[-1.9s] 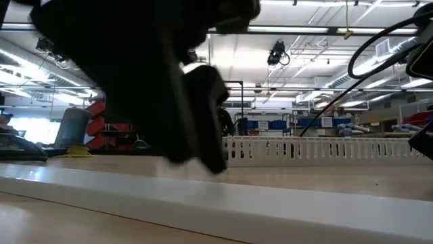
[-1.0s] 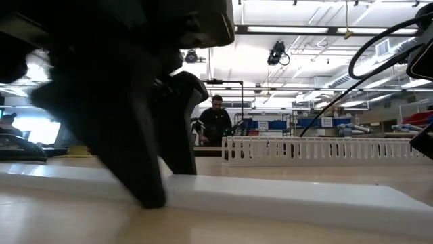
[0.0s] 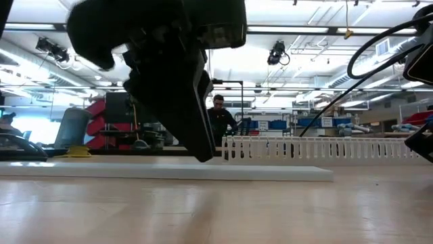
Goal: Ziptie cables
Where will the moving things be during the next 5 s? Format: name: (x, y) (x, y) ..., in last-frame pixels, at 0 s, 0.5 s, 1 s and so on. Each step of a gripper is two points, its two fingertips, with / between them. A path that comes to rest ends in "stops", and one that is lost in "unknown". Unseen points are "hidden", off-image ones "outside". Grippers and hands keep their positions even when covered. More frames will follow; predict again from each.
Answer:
long white duct cover: (162, 171) (162, 171) (162, 171) (165, 172) (163, 164) (159, 154) (147, 136) (133, 126) (126, 128) (121, 129) (112, 127)
robot's left gripper: (211, 154)/(206, 155) (220, 154)/(225, 148) (217, 156)/(214, 160) (218, 177)/(213, 185) (221, 173)/(218, 179) (218, 153)/(215, 157) (215, 119)/(214, 119) (196, 120)/(194, 123) (184, 124)/(181, 127) (181, 128)/(180, 132) (163, 105)/(165, 102)
robot's right gripper: outside outside outside outside/(426, 175) outside/(423, 173) (418, 163)/(402, 169) (356, 121)/(344, 128) (306, 115)/(303, 117) (270, 121)/(269, 122) (266, 108)/(264, 109) (269, 111)/(267, 112)

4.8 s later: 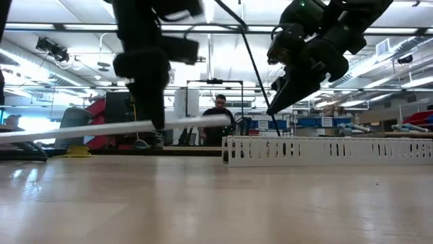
robot's left gripper: (162, 124)/(161, 127) (157, 108)/(160, 105) (152, 114)/(151, 111) (147, 125)/(144, 125) (150, 131)/(148, 131) (155, 130)/(154, 130) (158, 129)/(158, 130) stops
robot's right gripper: (270, 111)/(268, 112) (259, 103)/(258, 104) (253, 105)/(247, 107) (251, 115)/(241, 118) (247, 129)/(238, 130) (242, 130)/(233, 133) (239, 128)/(230, 131) (241, 130)/(229, 132) (239, 140)/(229, 141) (237, 140)/(228, 141) (234, 140)/(230, 140)

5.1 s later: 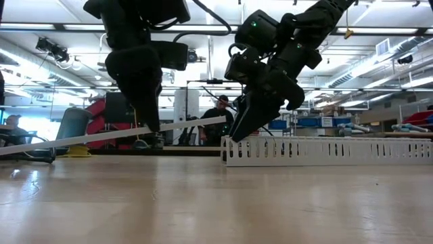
long white duct cover: (111, 135) (110, 142) (110, 151) (110, 161) stops
robot's left gripper: (158, 130)/(156, 130) (158, 132)/(158, 132) (151, 148)/(148, 148) (160, 142)/(159, 141) (162, 142)/(163, 141) (161, 148)/(160, 149) (159, 169)/(157, 173) (161, 167)/(159, 169) (168, 154)/(166, 156) (160, 156)/(159, 156) (169, 154)/(168, 150)

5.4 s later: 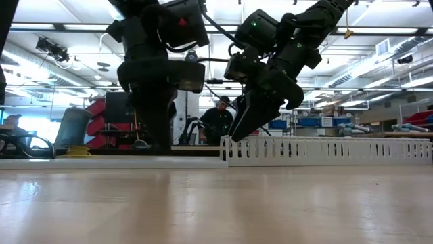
long white duct cover: (113, 163) (113, 163) (113, 163) (112, 162) (110, 160) (108, 158) (109, 145) (110, 137) (112, 138) stops
robot's left gripper: (168, 155)/(165, 150) (154, 168)/(148, 170) (151, 171)/(145, 172) (152, 169)/(146, 171) (144, 159)/(137, 161) (144, 158)/(138, 160) (150, 143)/(144, 144) (158, 136)/(153, 136) (164, 136)/(160, 136) stops

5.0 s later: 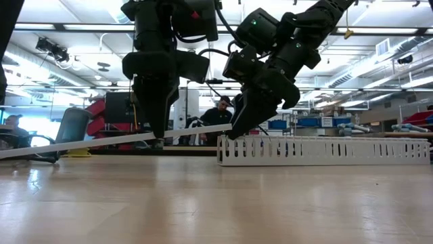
long white duct cover: (114, 140) (114, 140) (114, 140) (114, 150) (114, 147) (113, 147) (113, 147) (114, 147) stops
robot's left gripper: (163, 136)/(160, 136) (163, 136)/(160, 136) (164, 136)/(160, 136) (161, 149)/(157, 150) (163, 145)/(160, 146) (160, 144)/(158, 146) (159, 144)/(156, 146) (165, 144)/(161, 146) stops

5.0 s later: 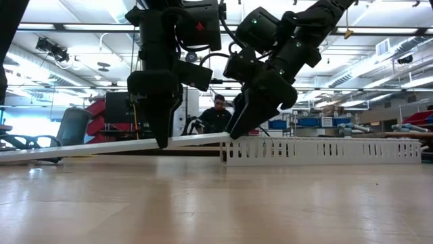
robot's left gripper: (167, 143)/(164, 145) (167, 143)/(164, 145) (167, 143)/(164, 145) (167, 143)/(164, 145) (170, 142)/(168, 144) (174, 140)/(174, 139) (173, 146)/(173, 144) (173, 148)/(173, 148) stops
robot's right gripper: (232, 137)/(225, 137) (246, 134)/(238, 134) (248, 135)/(238, 136) (246, 138)/(237, 138) stops

